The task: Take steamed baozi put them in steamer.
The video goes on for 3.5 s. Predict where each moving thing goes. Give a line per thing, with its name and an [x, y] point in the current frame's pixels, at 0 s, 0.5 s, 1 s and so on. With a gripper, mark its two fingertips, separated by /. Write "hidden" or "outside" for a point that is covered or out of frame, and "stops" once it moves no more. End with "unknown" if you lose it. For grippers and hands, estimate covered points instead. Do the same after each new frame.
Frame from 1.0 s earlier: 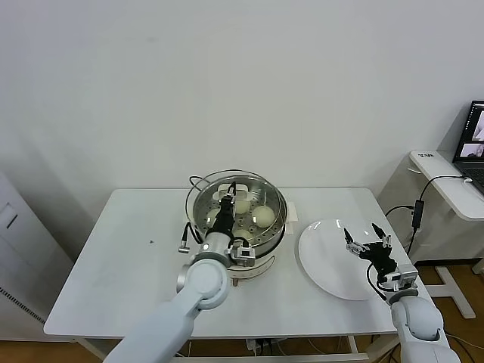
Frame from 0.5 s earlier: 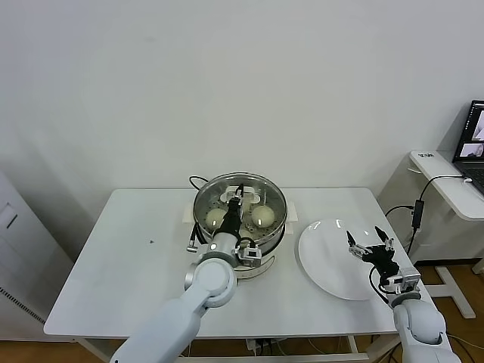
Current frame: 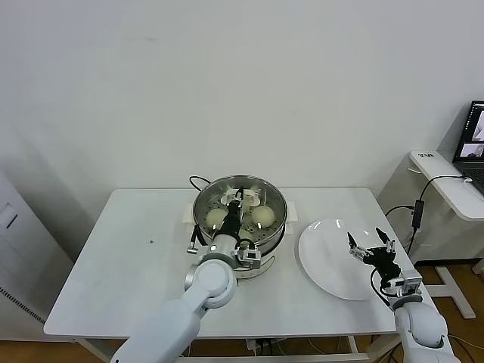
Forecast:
robot's left gripper: [240, 188]/[240, 189] [241, 188]/[241, 190] [241, 190]/[241, 192] [238, 188]/[240, 203] [222, 173]/[244, 199] [149, 178]/[179, 186] [126, 217]/[154, 222] [131, 232]/[157, 235]

